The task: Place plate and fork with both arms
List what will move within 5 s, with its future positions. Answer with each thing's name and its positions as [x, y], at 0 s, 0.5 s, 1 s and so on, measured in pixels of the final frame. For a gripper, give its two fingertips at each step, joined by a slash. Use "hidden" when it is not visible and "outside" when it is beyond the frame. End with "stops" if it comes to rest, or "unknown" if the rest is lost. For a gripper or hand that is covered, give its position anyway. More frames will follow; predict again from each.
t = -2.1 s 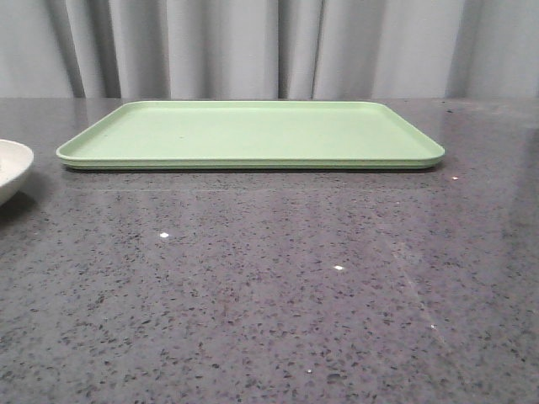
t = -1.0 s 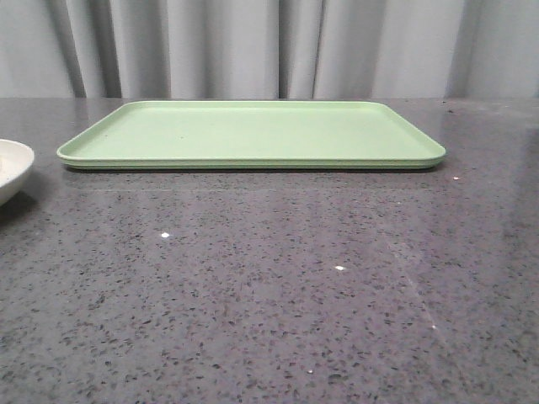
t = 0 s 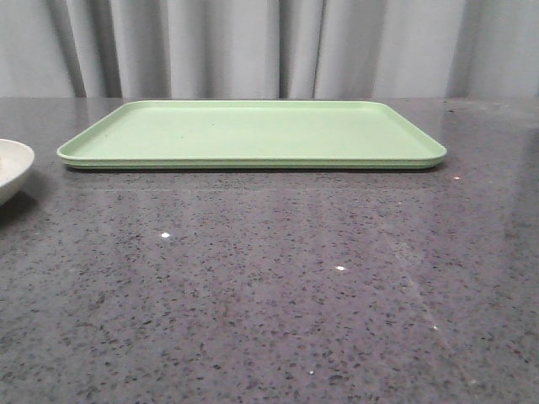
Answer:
pale pink plate: [13, 170] [13, 170] [13, 170] [13, 170] [13, 170] [13, 170] [14, 170] [15, 173] [21, 169] [24, 106] [75, 81]
yellow fork: hidden hidden hidden hidden hidden hidden hidden [3, 166] [7, 157] [9, 93] [69, 91]

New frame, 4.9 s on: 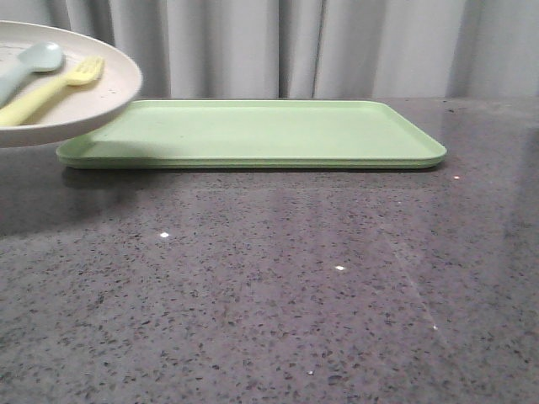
pale pink plate: [61, 83] [161, 68] [232, 83] [246, 102] [246, 118] [247, 124] stops
yellow fork: [49, 93] [191, 73] [263, 87] [274, 106] [274, 117] stops
light blue spoon: [28, 70] [163, 64] [236, 80] [248, 100] [246, 114] [246, 119] stops
robot's left gripper: outside [67, 51]/[70, 50] [163, 74]/[165, 72] [168, 93]/[170, 92] [160, 107]/[180, 96] [130, 46]/[159, 34] outside outside outside stops
robot's right gripper: outside outside outside outside outside outside outside outside outside [273, 35]/[323, 40] [271, 91]/[319, 94]

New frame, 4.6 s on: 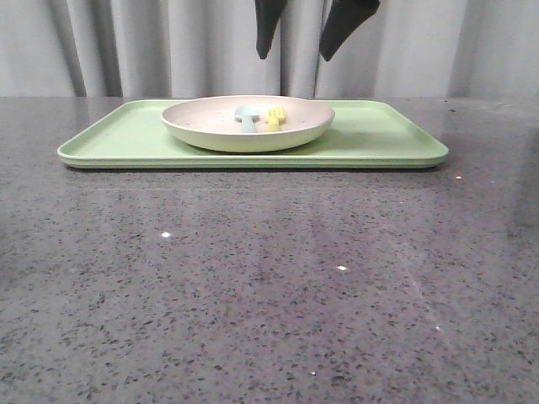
yellow fork: [274, 120] [274, 120] [274, 120] [275, 120] [289, 119] [296, 95] [331, 65] [371, 76] [365, 119] [352, 136] [352, 136]
robot's right gripper: [271, 51]/[320, 55] [276, 98]/[323, 100] [274, 107]/[320, 108] [268, 124]/[314, 125] [285, 127]/[296, 128] [287, 111]/[295, 111] [333, 69]/[340, 70] [376, 88]/[383, 89] [358, 128]/[365, 129] [345, 123]/[374, 129] [363, 46]/[396, 53]

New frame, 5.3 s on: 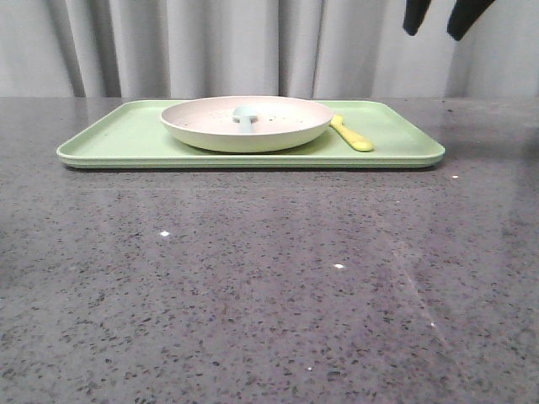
robot's right gripper: [415, 24]/[453, 30] outside outside outside stops

